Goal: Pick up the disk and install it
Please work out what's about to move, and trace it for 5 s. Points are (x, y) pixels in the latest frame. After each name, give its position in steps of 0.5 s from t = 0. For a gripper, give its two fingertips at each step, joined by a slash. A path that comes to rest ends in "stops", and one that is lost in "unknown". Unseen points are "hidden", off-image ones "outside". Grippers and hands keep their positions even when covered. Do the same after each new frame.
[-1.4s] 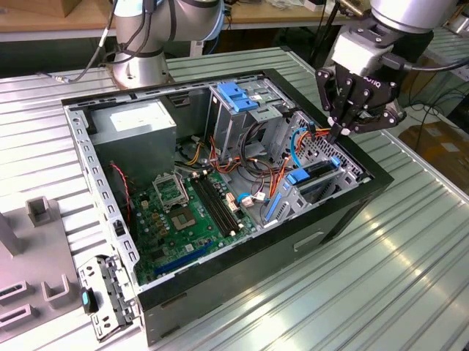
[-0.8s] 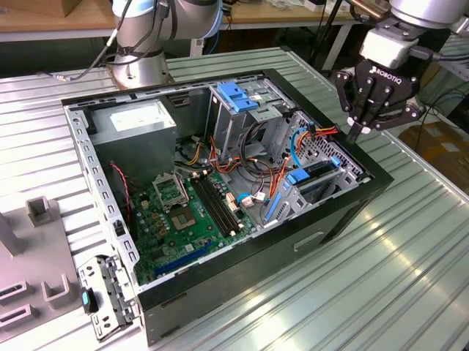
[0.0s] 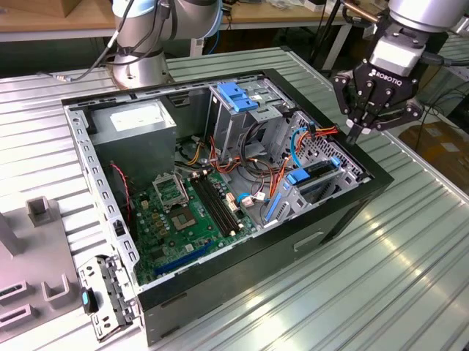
gripper: (351, 138)/(352, 138) (349, 133)/(349, 133) (348, 130)/(349, 130) (348, 130)/(348, 130) (347, 130)/(347, 130) (346, 127)/(347, 127) (345, 123)/(346, 123) (344, 122)/(344, 122) (341, 123)/(345, 124) (338, 124)/(347, 125) (335, 123)/(347, 125)

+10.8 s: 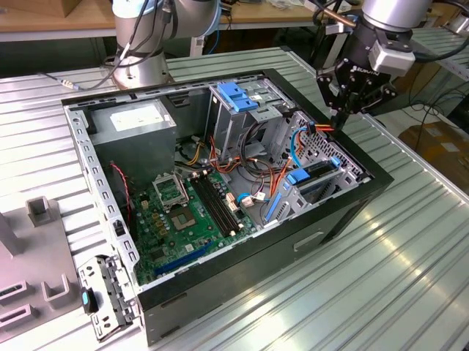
black SATA power connector: (336, 127) (335, 128) (335, 128) (334, 128) (334, 129) (334, 129) (333, 130) (330, 131) stops

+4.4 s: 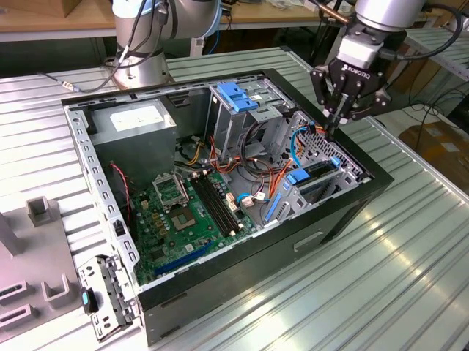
black SATA power connector: (328, 133) (327, 134) (326, 134) (325, 135) (325, 135) (326, 139) (327, 142) (328, 146) (326, 148) (325, 151) (325, 155)
gripper: (329, 127)/(332, 128) (329, 127)/(332, 129) (328, 128)/(331, 129) (328, 128)/(331, 130) (327, 129)/(330, 131) (328, 132)/(330, 134) (331, 136)/(333, 139) (331, 140)/(334, 142) (328, 141)/(331, 144) (330, 145)/(332, 148) (330, 149)/(332, 152)

